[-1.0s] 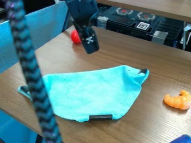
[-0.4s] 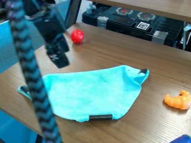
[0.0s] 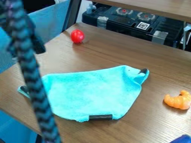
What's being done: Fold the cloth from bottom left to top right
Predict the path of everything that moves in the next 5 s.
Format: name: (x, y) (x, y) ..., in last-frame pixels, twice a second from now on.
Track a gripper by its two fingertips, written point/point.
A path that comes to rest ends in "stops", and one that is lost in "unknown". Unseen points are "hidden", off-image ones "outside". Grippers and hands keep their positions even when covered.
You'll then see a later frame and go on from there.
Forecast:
turquoise cloth: (89, 92) (89, 92) (89, 92) (89, 92) (89, 92) (90, 92) (90, 92) (94, 90) (103, 87) (114, 83) (124, 82)
black robot gripper: (34, 69)/(41, 52) (13, 84)/(27, 68) (15, 91)/(28, 77) (18, 96)/(30, 81) (22, 97)/(33, 83) (29, 88)/(38, 78) (37, 79)/(42, 73) (58, 70)/(62, 66) (94, 59)/(97, 56) (122, 57)/(123, 55) (141, 58)/(136, 60)

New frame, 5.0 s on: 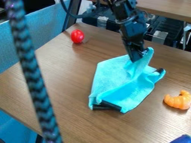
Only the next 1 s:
black robot gripper: (141, 58)/(136, 60) (156, 65)/(147, 60) (167, 65)/(153, 58)

